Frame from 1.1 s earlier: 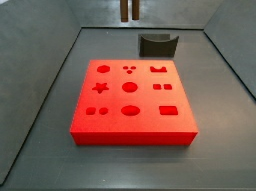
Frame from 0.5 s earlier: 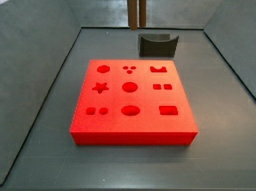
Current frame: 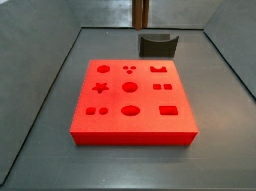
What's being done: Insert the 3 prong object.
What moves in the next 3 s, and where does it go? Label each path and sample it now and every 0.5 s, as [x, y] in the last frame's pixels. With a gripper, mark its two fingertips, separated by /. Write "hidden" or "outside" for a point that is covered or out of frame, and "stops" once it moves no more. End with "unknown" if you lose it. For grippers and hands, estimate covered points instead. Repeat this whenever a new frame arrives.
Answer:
brown three-prong peg: [141, 6] [143, 24] [140, 38] [136, 43] [133, 46] [131, 50] [129, 53]
gripper: outside [153, 10]/[137, 11] [148, 31]/[135, 33] [142, 37]/[129, 40] [139, 39]/[126, 42] [139, 42]/[125, 46] [135, 49]/[122, 53]

